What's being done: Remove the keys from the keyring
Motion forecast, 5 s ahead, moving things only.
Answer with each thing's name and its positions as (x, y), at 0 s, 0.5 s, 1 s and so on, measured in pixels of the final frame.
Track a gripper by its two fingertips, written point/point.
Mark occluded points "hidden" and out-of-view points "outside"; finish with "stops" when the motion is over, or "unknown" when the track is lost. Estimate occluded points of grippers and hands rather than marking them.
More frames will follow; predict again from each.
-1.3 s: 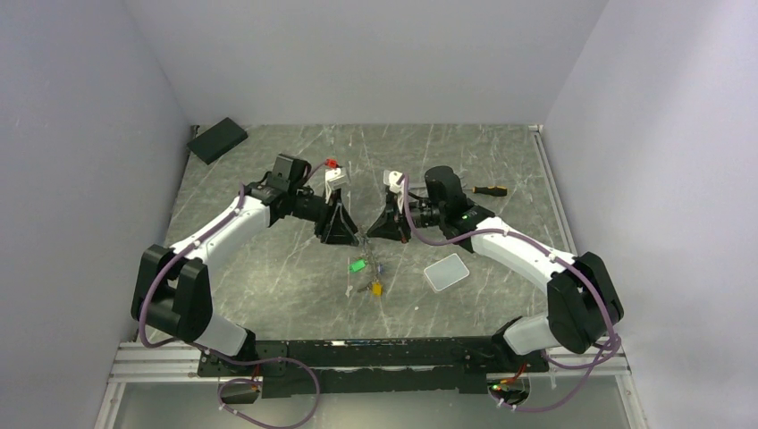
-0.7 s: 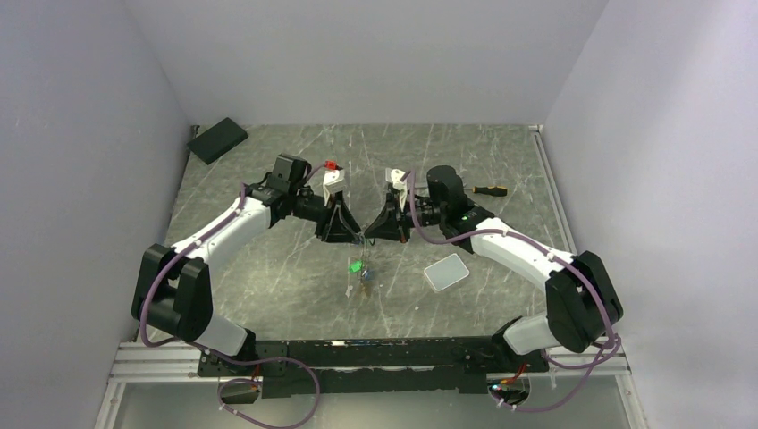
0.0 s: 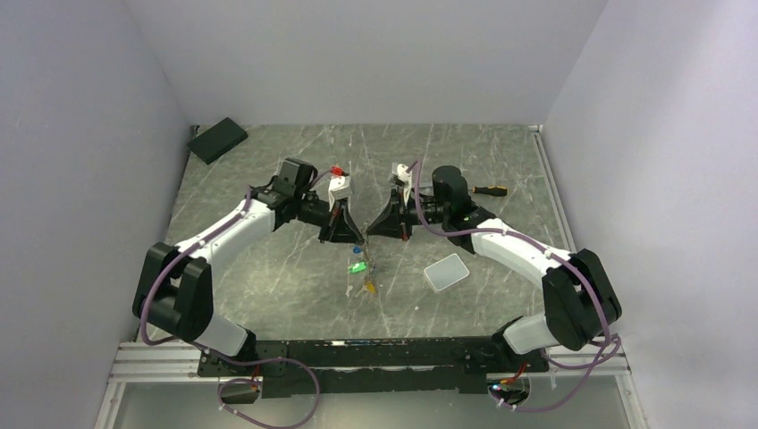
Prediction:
large metal keyring with tagged keys: (366, 263) (371, 252) (373, 248) (372, 248) (372, 248) (371, 254) (368, 263) (363, 249) (361, 238) (365, 227) (362, 234)
key with blue tag: (358, 251) (351, 250) (321, 232) (284, 226) (279, 224) (277, 222) (277, 222) (277, 222) hidden hidden (277, 222)
robot's left gripper: (364, 242)/(364, 242) (363, 251)/(363, 251) (329, 218)/(329, 218) (287, 218)/(287, 218) (287, 215)/(292, 217) (303, 202)/(315, 212) (340, 217)/(340, 236) (345, 213)/(352, 228) (349, 213)/(360, 222) (354, 215)/(354, 215) (348, 223)/(348, 223)
robot's right gripper: (367, 230)/(367, 230) (369, 224)/(369, 224) (373, 221)/(373, 221) (374, 224)/(374, 223) (374, 224)/(374, 224) (374, 230)/(374, 230) (368, 241)/(368, 240) (364, 220)/(364, 220) (362, 206)/(362, 206) (361, 203)/(361, 203) (385, 187)/(400, 176)

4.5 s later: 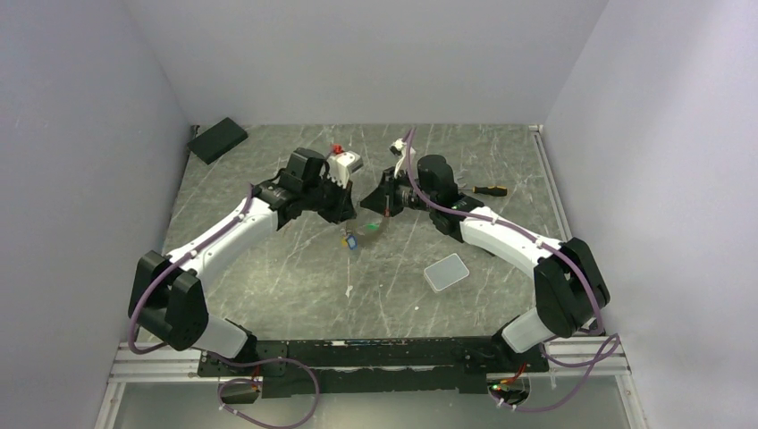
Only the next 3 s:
large metal keyring with tagged keys: (366, 225) (361, 235) (367, 263) (367, 270) (363, 254) (360, 247) (358, 249)
robot's left gripper: (354, 214)/(354, 214) (348, 225)/(348, 225) (354, 256)/(354, 256) (358, 261)/(358, 261) (349, 232)/(349, 232) (345, 227)/(346, 228) (313, 180)/(326, 194)
robot's right gripper: (361, 203)/(361, 203) (387, 186)/(402, 173) (398, 193)/(413, 173) (399, 198)/(414, 177) (399, 203)/(413, 182) (398, 205)/(411, 185) (403, 206)/(417, 187)

